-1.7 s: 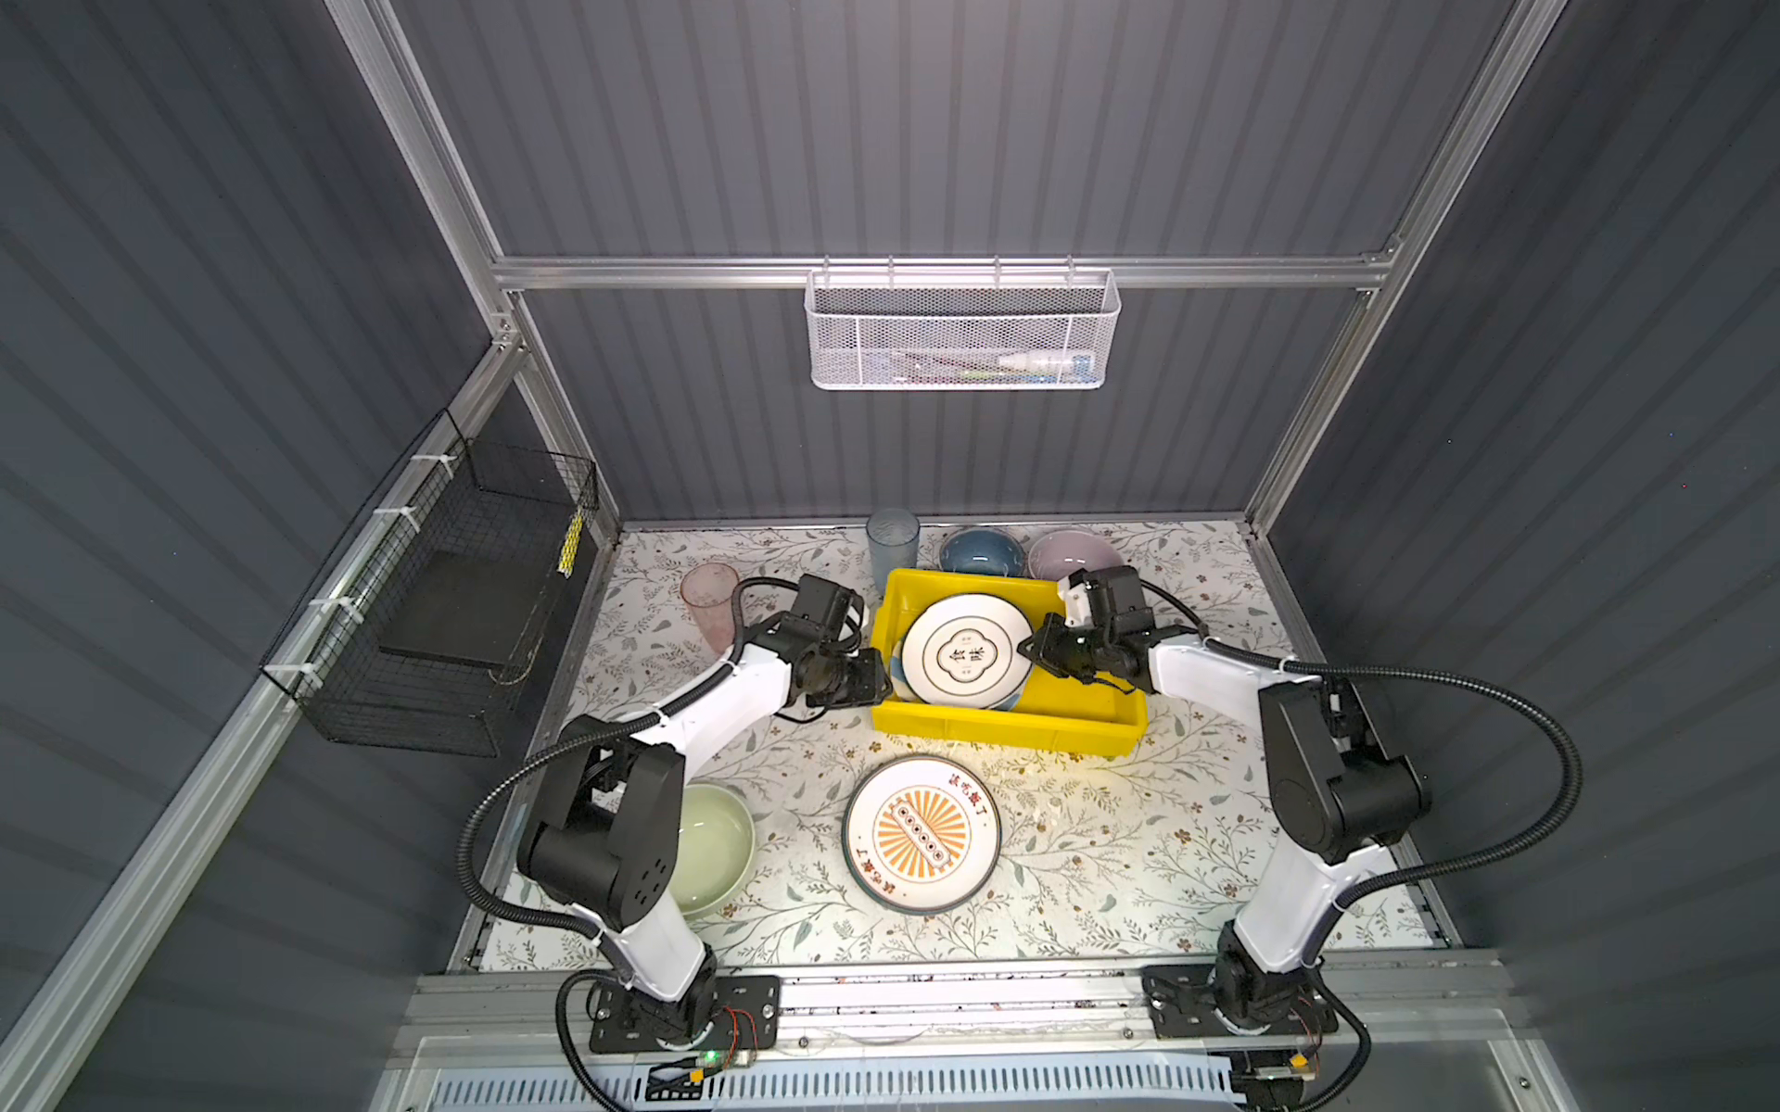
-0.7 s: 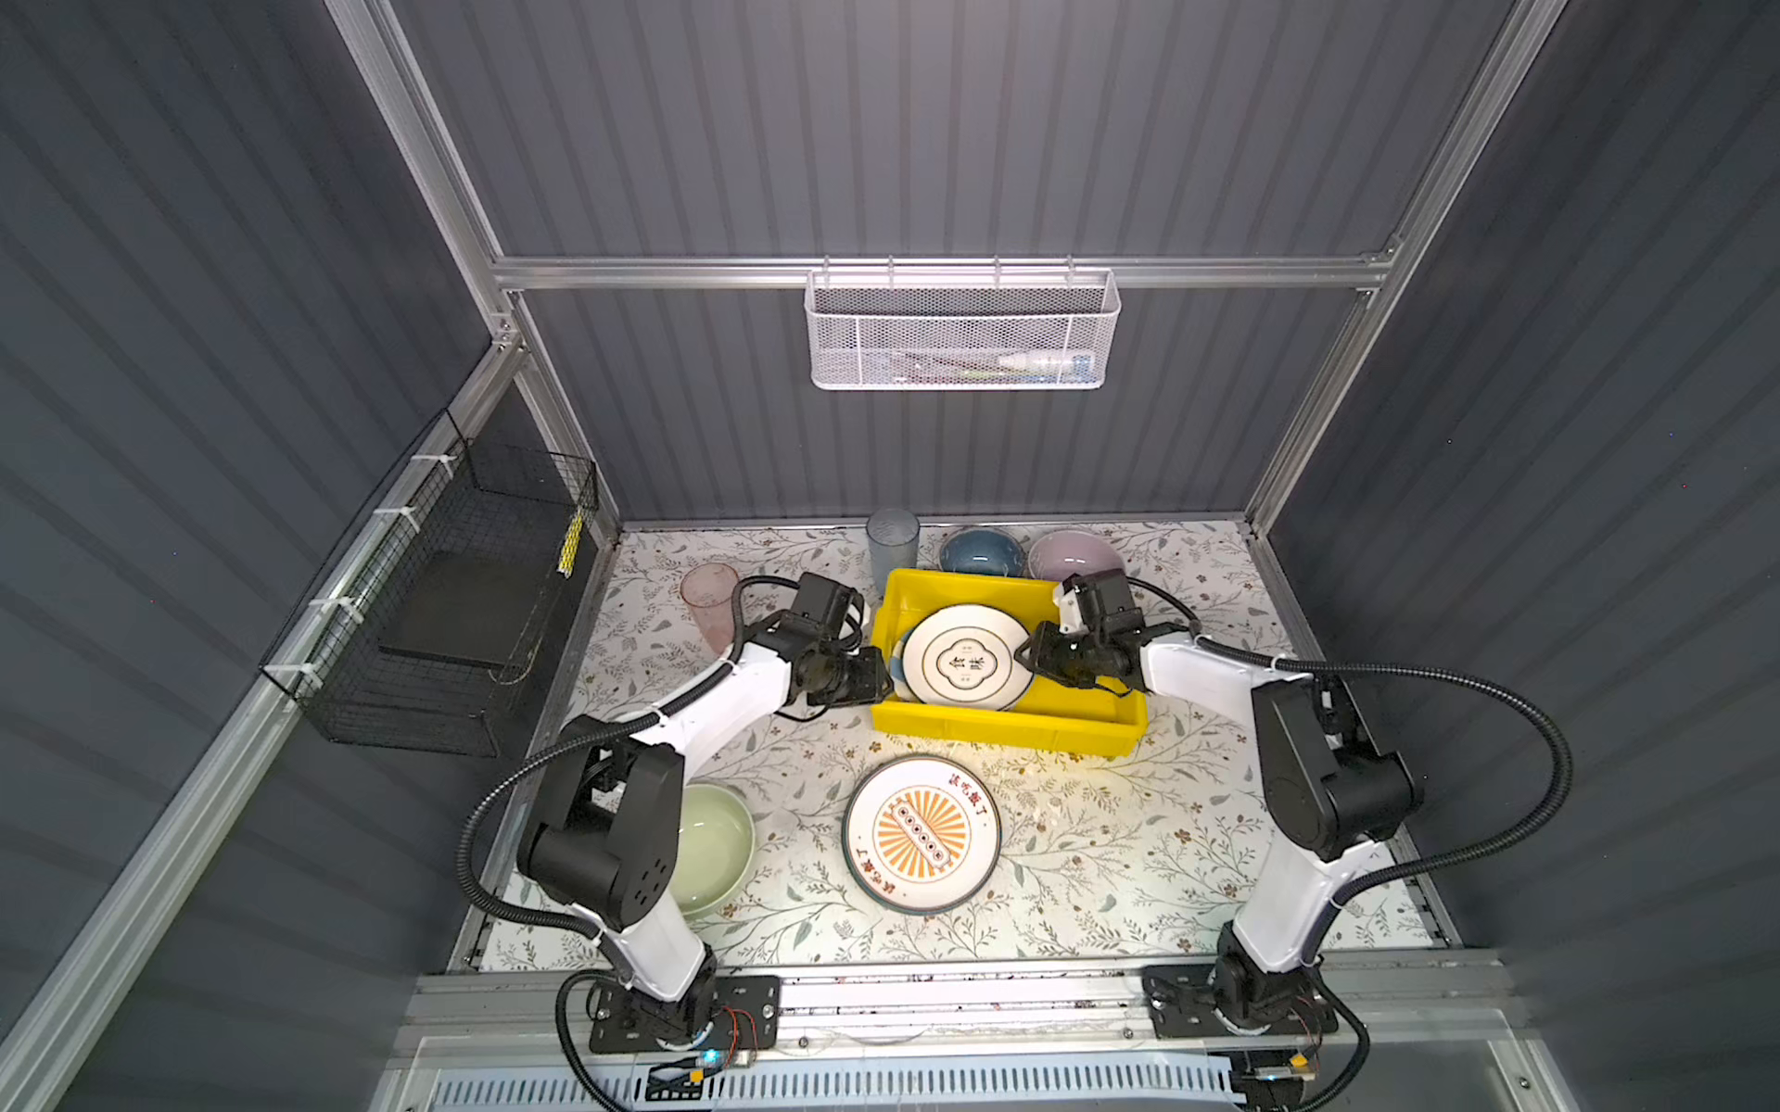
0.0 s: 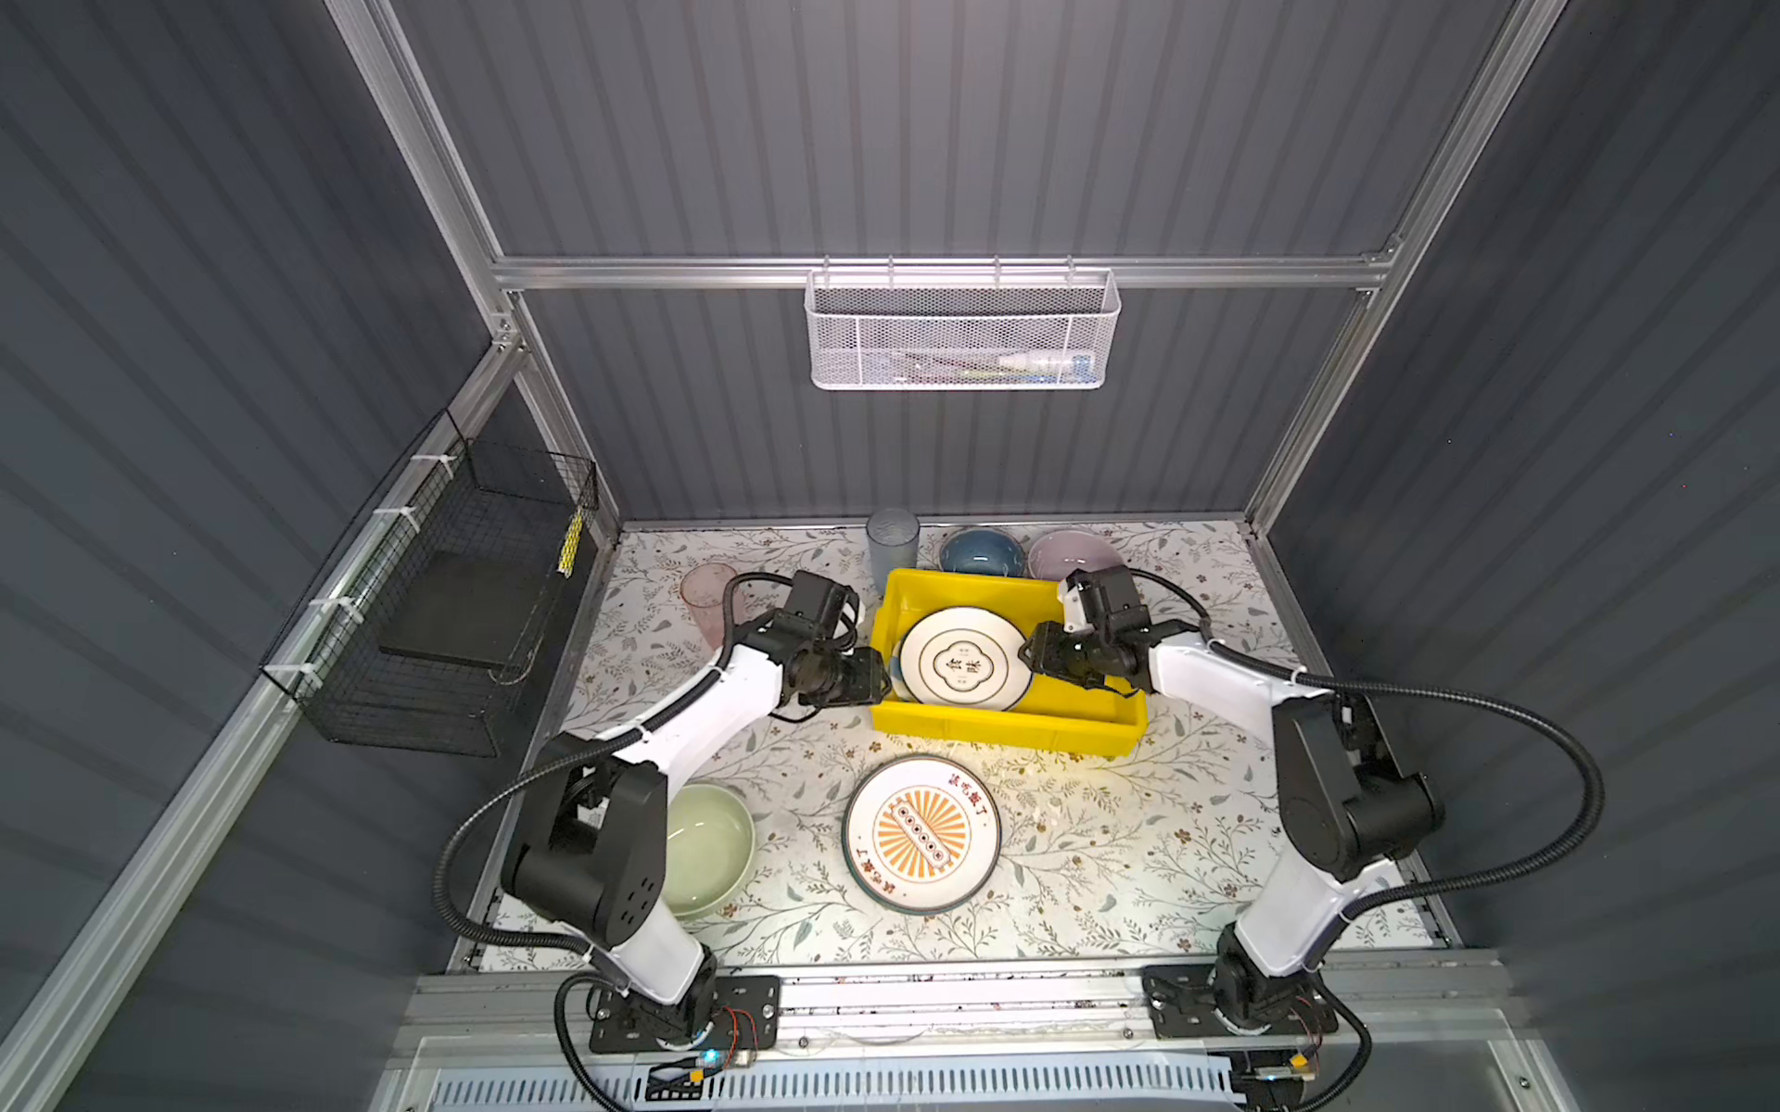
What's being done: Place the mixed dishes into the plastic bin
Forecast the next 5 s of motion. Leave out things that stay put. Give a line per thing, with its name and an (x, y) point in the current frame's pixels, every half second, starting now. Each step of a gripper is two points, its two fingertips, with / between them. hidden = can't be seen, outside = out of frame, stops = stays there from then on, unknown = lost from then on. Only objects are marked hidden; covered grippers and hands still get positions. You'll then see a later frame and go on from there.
robot's left gripper: (860, 683)/(890, 682) (839, 703)/(872, 704) (828, 780)/(854, 779) (834, 803)/(853, 801) (837, 809)/(848, 807) (840, 809)/(848, 808) (841, 808)/(848, 808) stops
robot's right gripper: (1019, 648)/(1042, 655) (1038, 650)/(1066, 653) (1023, 765)/(1046, 762) (1007, 810)/(1025, 809) (995, 811)/(1010, 813) (985, 814)/(999, 815) (979, 814)/(992, 815) (977, 808)/(990, 810) (967, 803)/(978, 804) (968, 792)/(972, 793) (983, 797)/(985, 797)

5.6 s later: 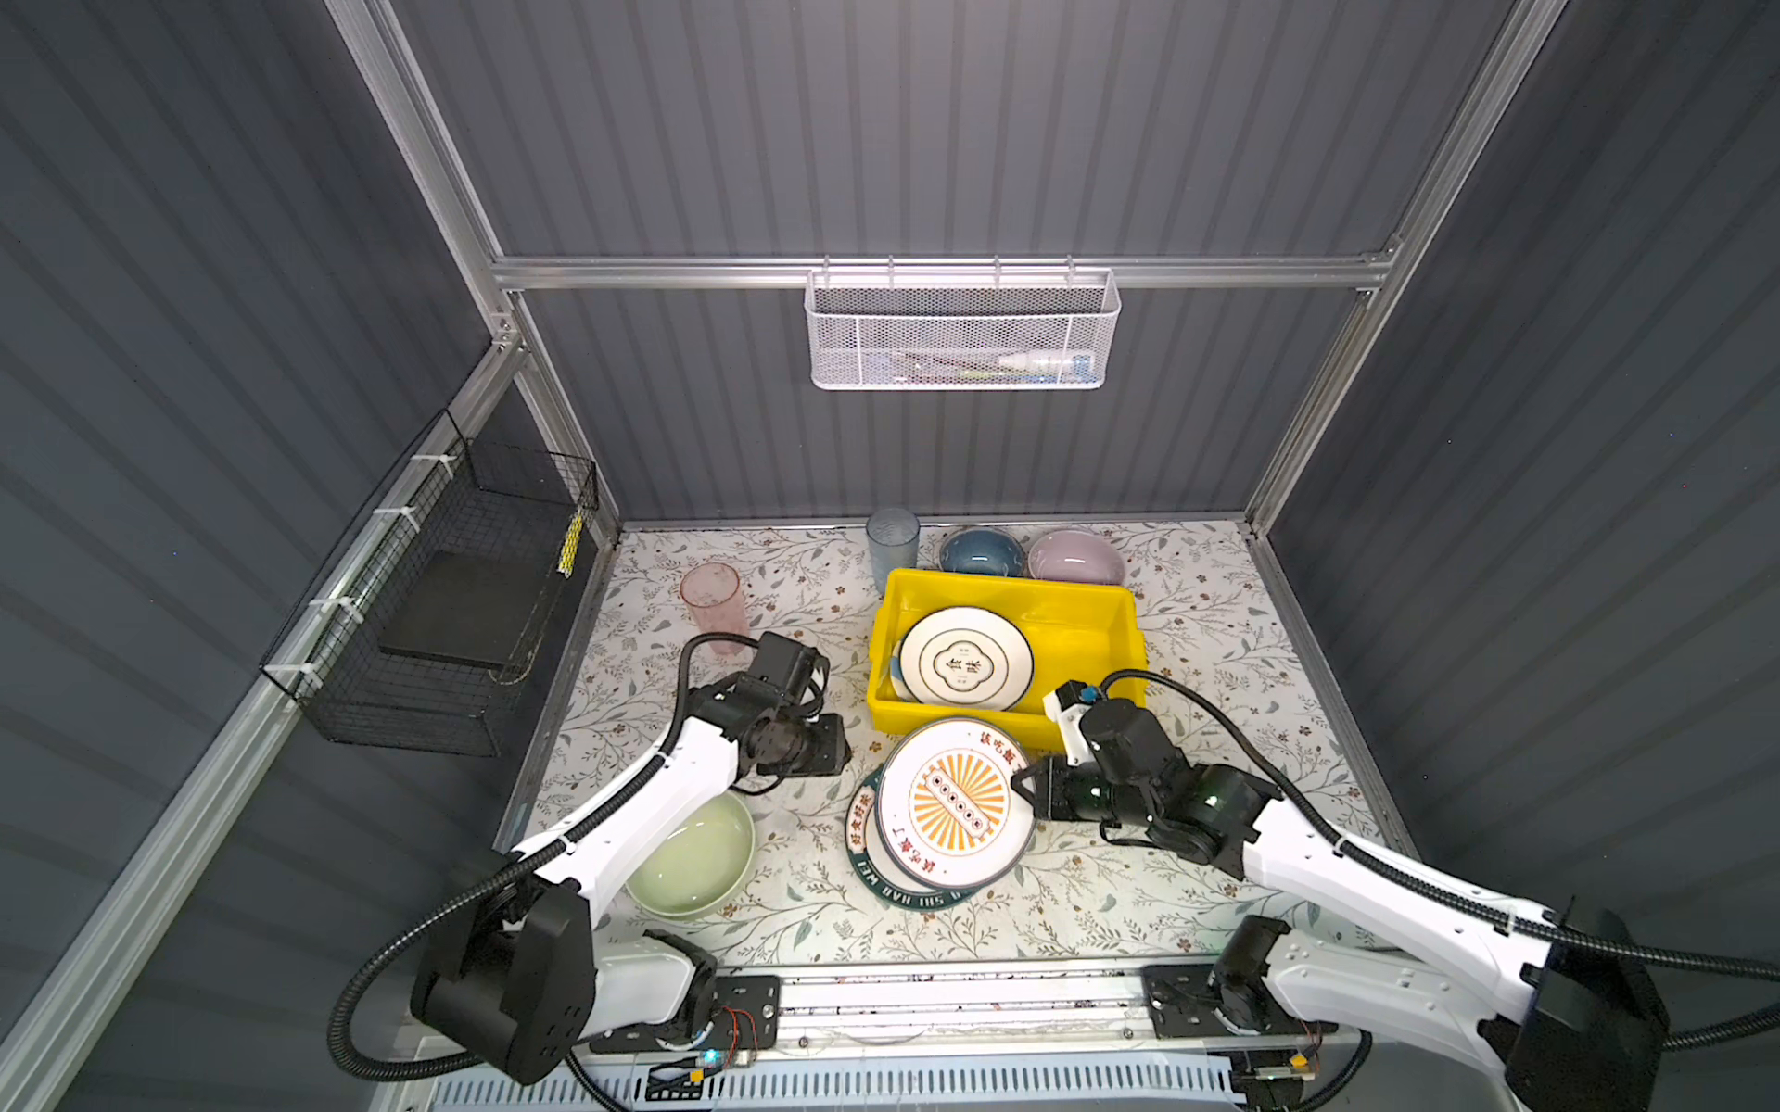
orange sunburst plate: (954, 801) (998, 703) (1001, 648) (982, 649) (971, 653) stops
robot's left gripper: (825, 750)/(850, 750) (844, 698)/(871, 699) (860, 688)/(884, 689) (868, 687)/(888, 688) (871, 687)/(891, 687) (869, 677)/(890, 677) (851, 698)/(875, 699) (830, 743)/(855, 744) (819, 779)/(845, 779) (830, 791)/(852, 789) (834, 812)/(849, 810)
robot's right gripper: (1011, 778)/(1013, 779) (1059, 690)/(1061, 691) (1056, 640)/(1057, 641) (1026, 641)/(1028, 641) (1019, 647)/(1020, 648) (1012, 644)/(1025, 650) (1006, 641)/(1027, 648) (1000, 650)/(1028, 656) (1001, 652)/(1034, 655) (1029, 675)/(1064, 674) (1009, 801)/(1039, 797)

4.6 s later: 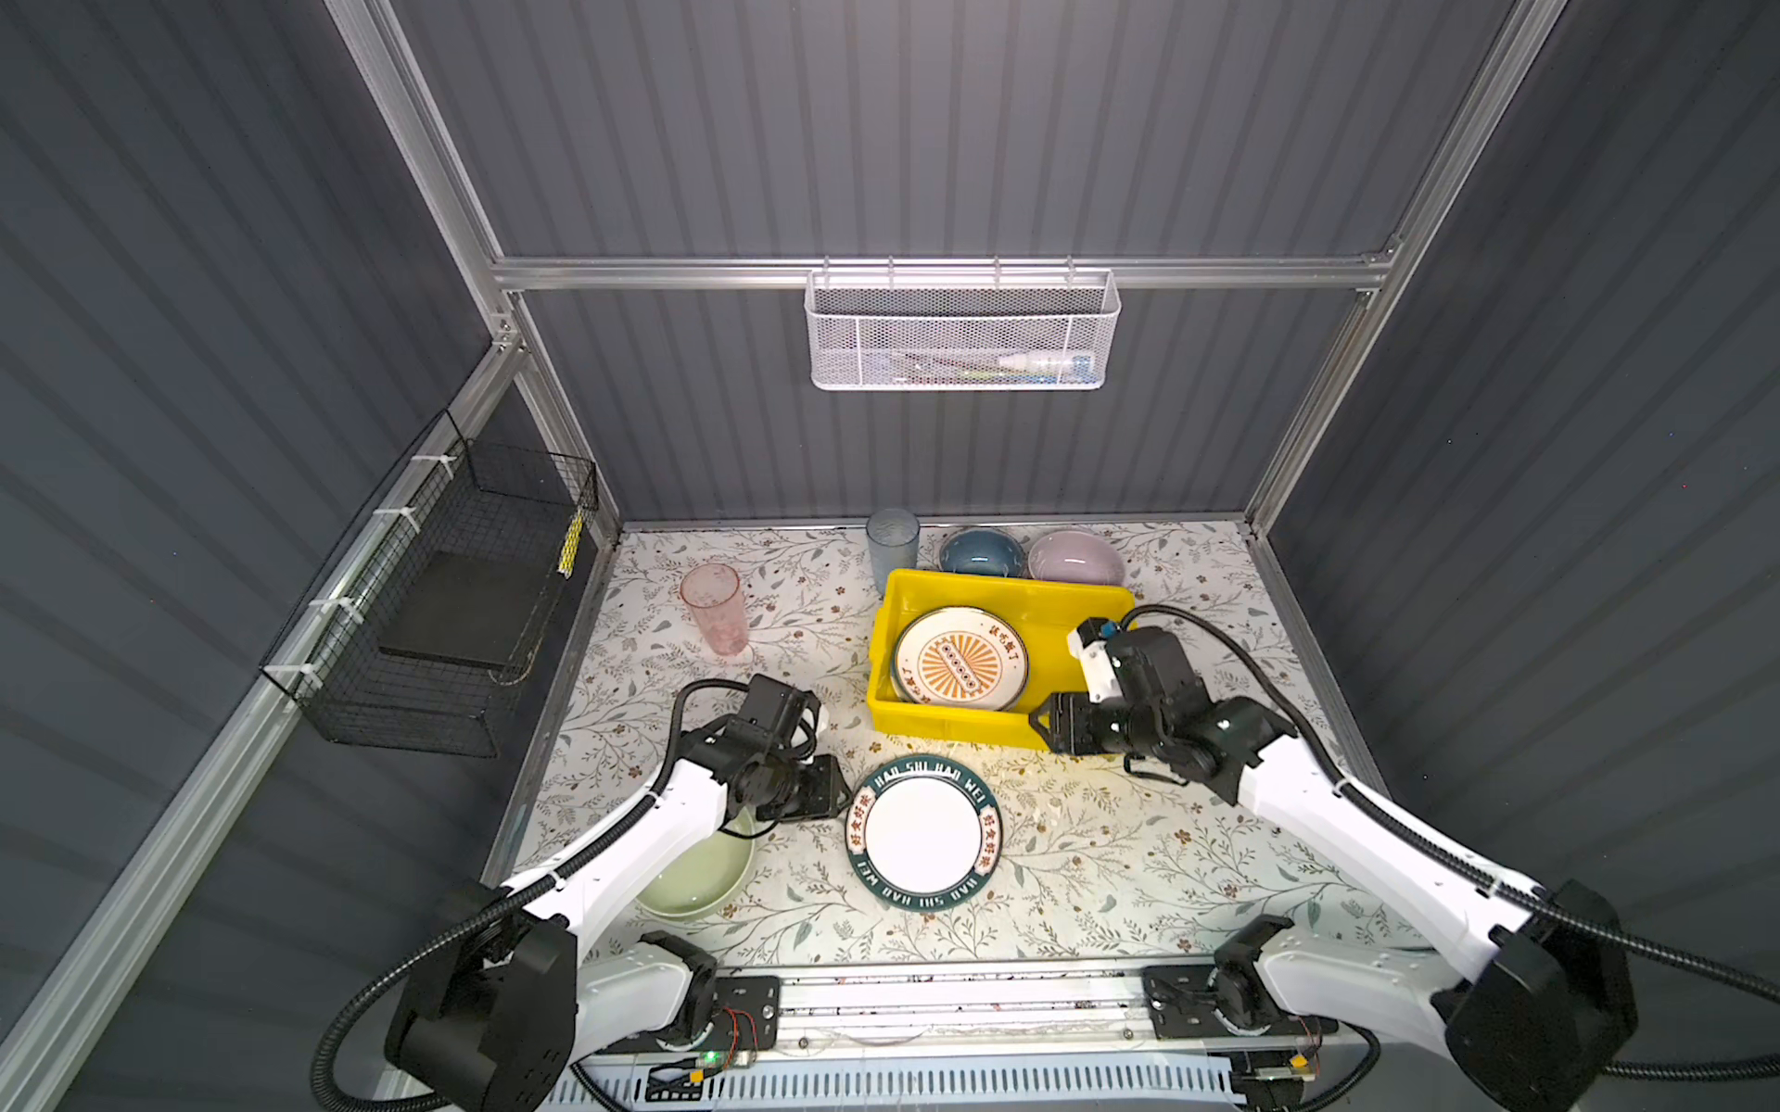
green-rimmed white plate: (923, 831) (923, 831) (923, 831) (919, 831) (916, 826) (928, 827) (957, 795) (1001, 707) (1007, 659) (983, 646) (975, 651)
robot's left gripper: (832, 796)/(852, 794) (837, 815)/(850, 813) (842, 820)/(853, 818) (847, 820)/(854, 819) (841, 818)/(853, 816) (827, 791)/(849, 787) (830, 736)/(858, 734) (855, 688)/(880, 688) (871, 681)/(889, 681) stops
robot's right gripper: (1028, 717)/(1062, 715) (1005, 812)/(1034, 809) (978, 814)/(1003, 814) (961, 810)/(975, 811) (965, 802)/(969, 802) (981, 803)/(983, 803) (1013, 771)/(1015, 771) (1065, 692)/(1067, 692) (1070, 646)/(1072, 647) (1038, 634)/(1039, 635) (1021, 642)/(1024, 644)

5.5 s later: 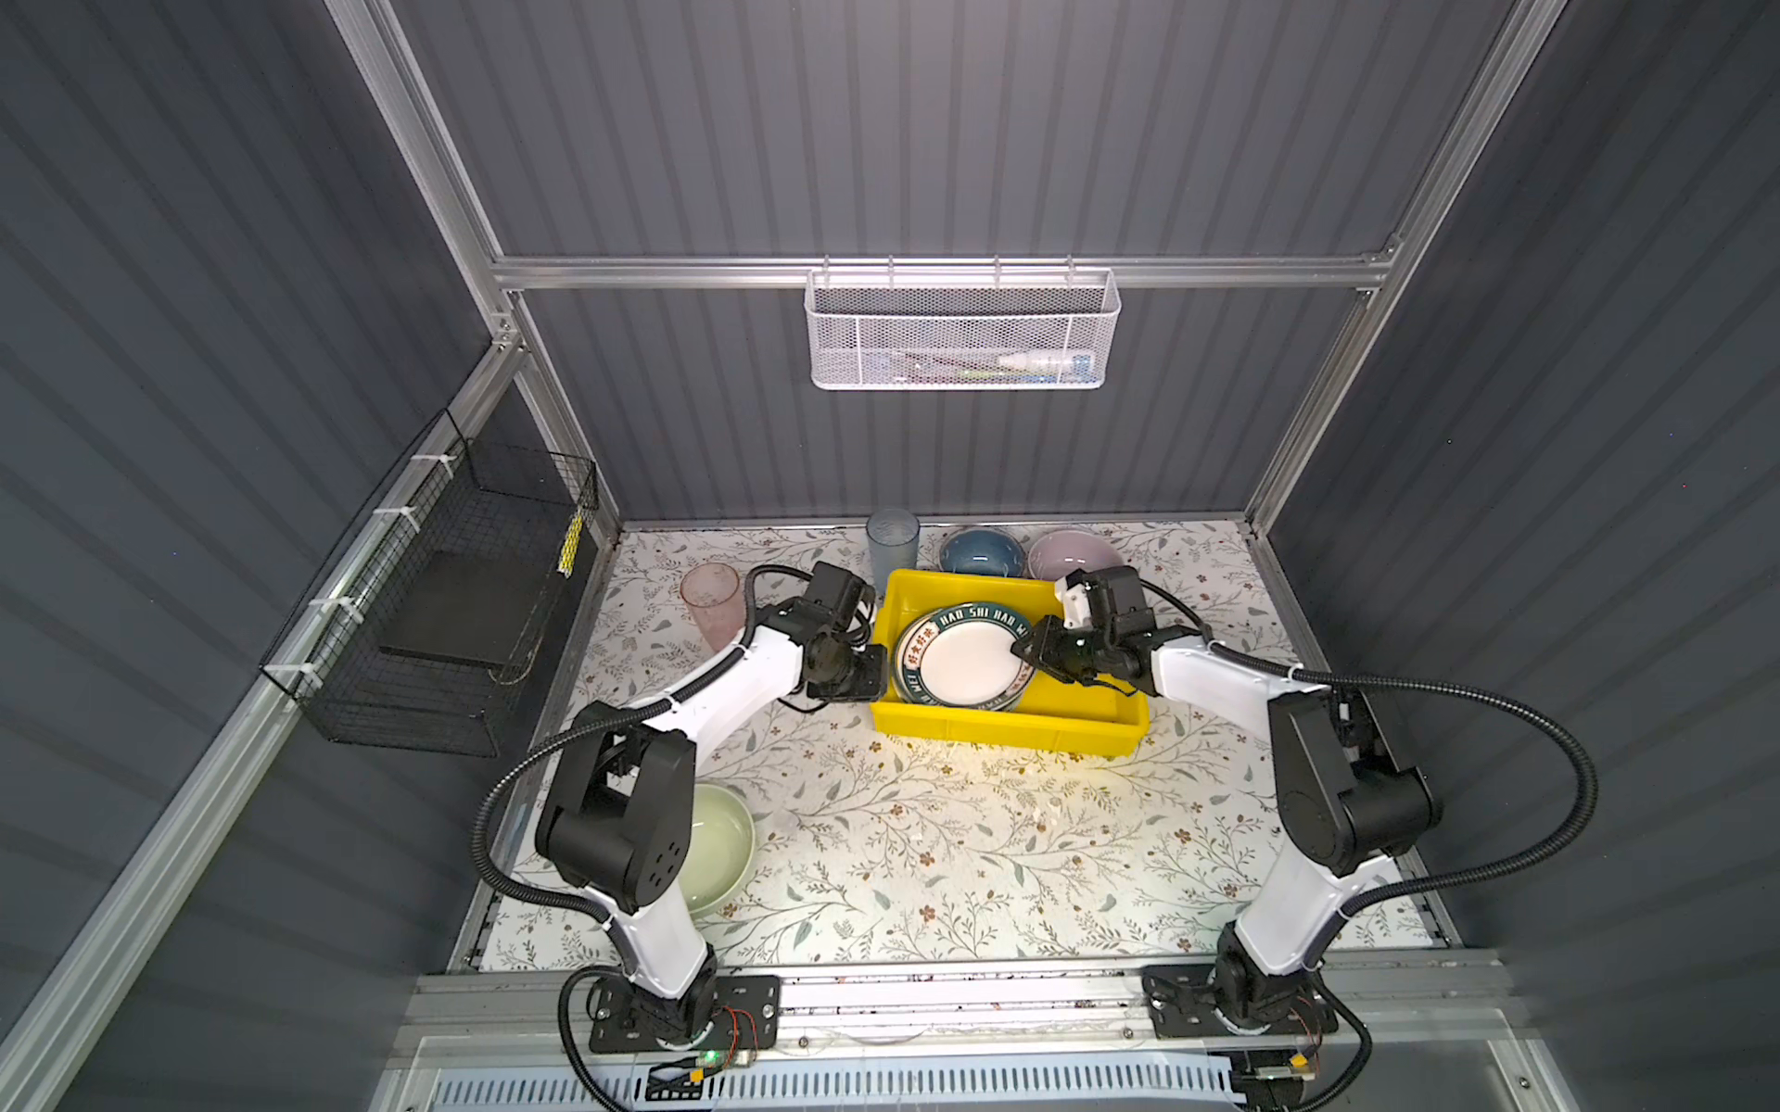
green-rimmed white plate: (968, 656) (962, 659) (960, 659) (960, 659) (957, 667) (948, 689) (926, 719) (918, 730) stops
yellow plastic bin: (1010, 662) (1010, 662) (1010, 662) (1010, 662) (1008, 669) (999, 689) (979, 715) stops
robot's left gripper: (875, 684)/(886, 684) (875, 686)/(887, 686) (874, 688)/(886, 688) (873, 689)/(885, 689) (871, 694)/(881, 694) (859, 717)/(867, 717) (830, 777)/(837, 776) (801, 791)/(828, 785) (731, 829)/(758, 818) (734, 831)/(755, 821) (750, 823)/(754, 821)
robot's right gripper: (1012, 644)/(1024, 650) (1005, 643)/(1028, 651) (1000, 649)/(1029, 656) (1049, 624)/(1086, 629) (1112, 687)/(1146, 693) (1120, 730)/(1128, 732) (1100, 759)/(1108, 760) (1096, 756)/(1105, 757) (1094, 743)/(1130, 744) stops

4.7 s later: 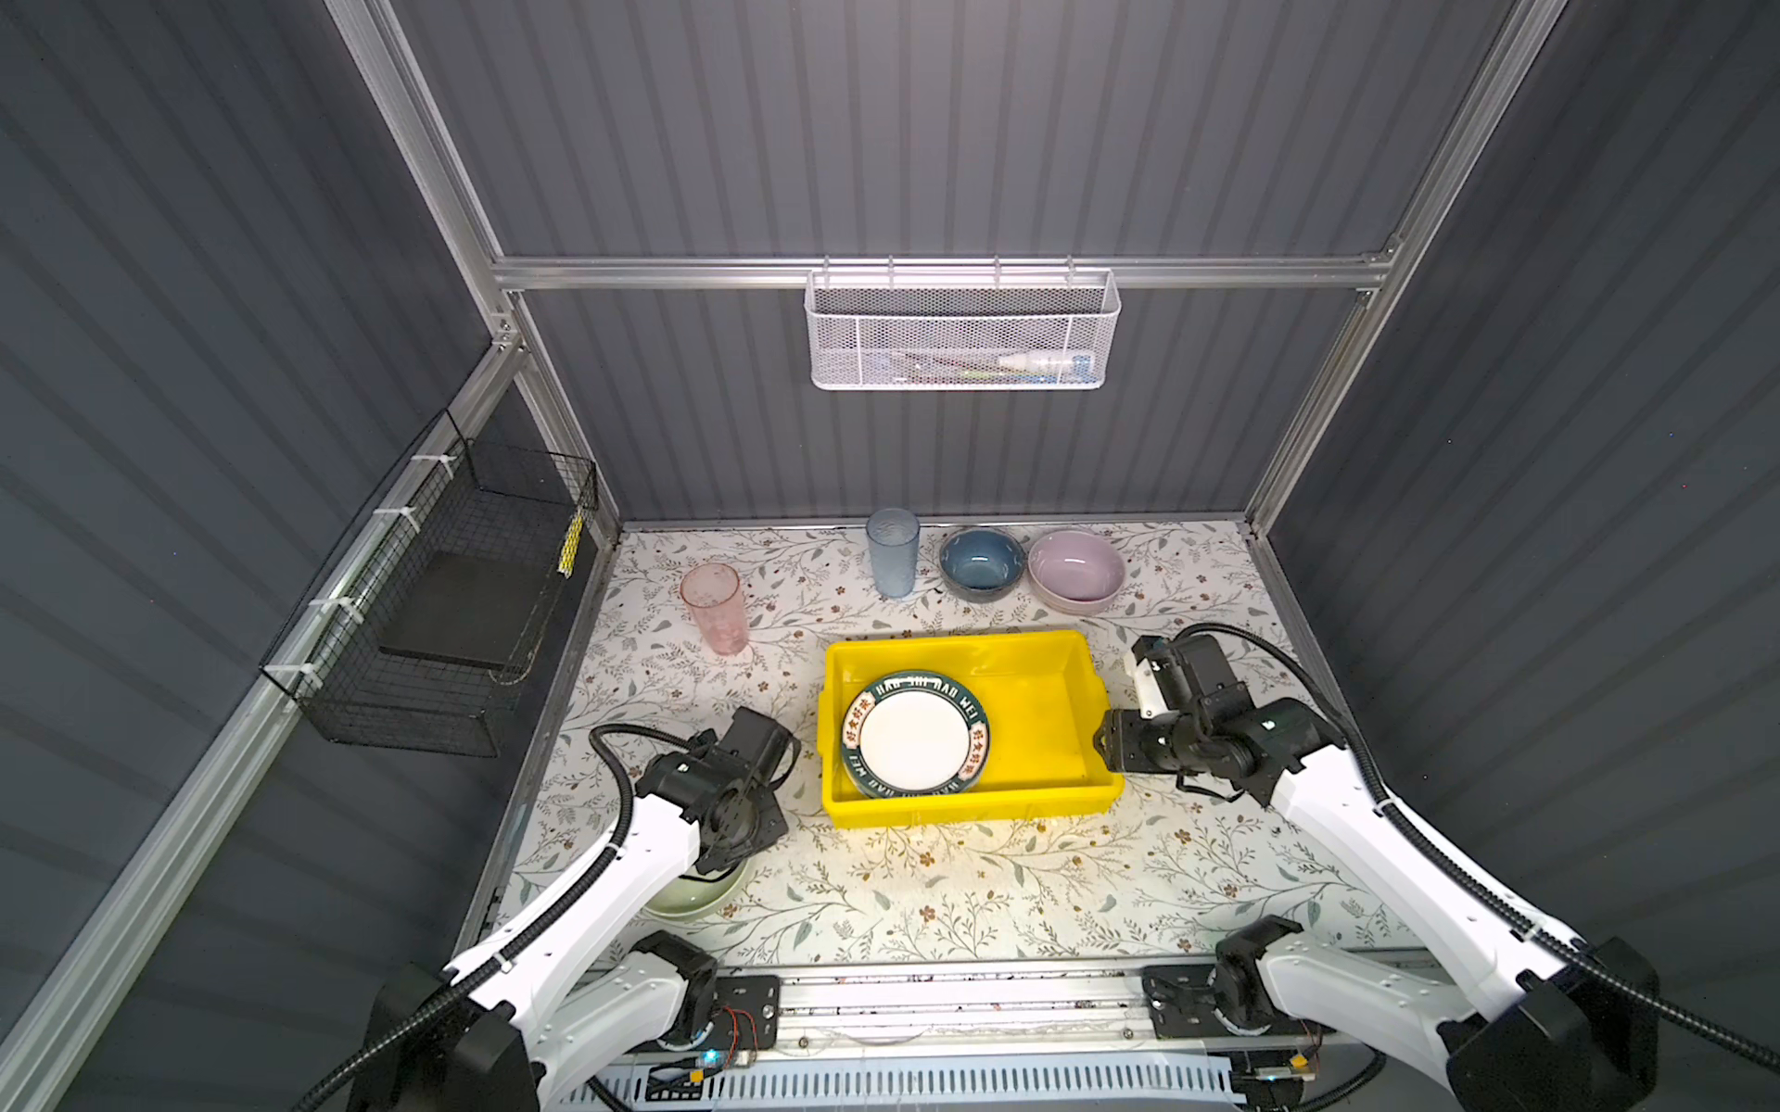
light green bowl: (693, 851) (694, 842) (703, 808) (736, 726) (806, 687) (880, 694) (890, 699) (895, 704) (901, 709) stops
robot's left gripper: (741, 833)/(758, 824) (749, 823)/(754, 821) (764, 776)/(768, 774) (799, 708)/(804, 708) (862, 676)/(867, 676) (938, 698)/(942, 699) (950, 703)/(954, 705) (955, 716)/(959, 717) (959, 717)/(963, 719) (961, 721)/(965, 722) (960, 731)/(974, 735)

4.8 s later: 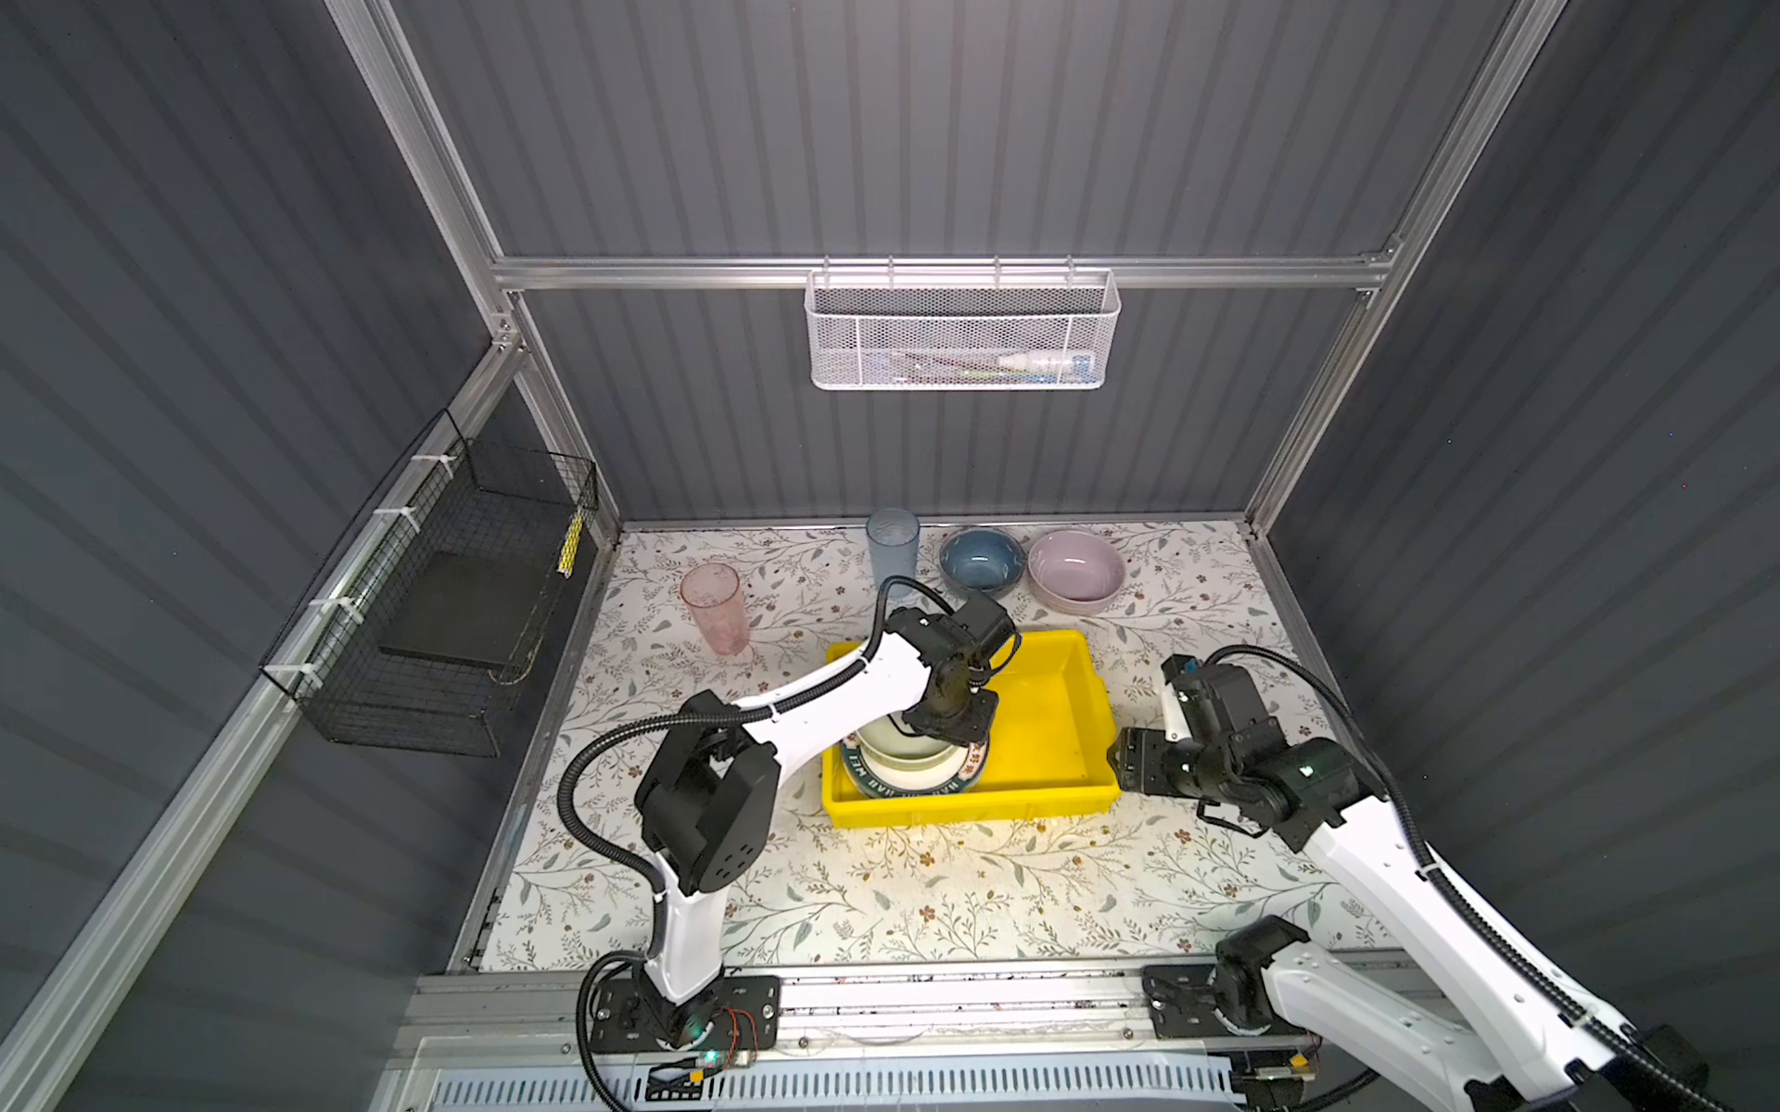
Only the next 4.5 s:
pink bowl: (1074, 567) (1074, 567) (1074, 567) (1074, 567) (1074, 567) (1074, 568) (1078, 572) (1101, 578) (1135, 548) (1055, 579)
robot's left gripper: (961, 729)/(970, 732) (951, 713)/(987, 723) (814, 674)/(875, 676) (732, 695)/(795, 686) (716, 689)/(777, 678) (730, 697)/(788, 684) stops
robot's right gripper: (1106, 751)/(1155, 756) (1108, 744)/(1157, 750) (1122, 662)/(1171, 676) (1132, 579)/(1169, 595) (1114, 555)/(1137, 567) (1111, 567)/(1125, 575) (1110, 582)/(1116, 586) (1126, 600)/(1129, 602) (1175, 568)/(1179, 570) (1096, 573)/(1101, 573)

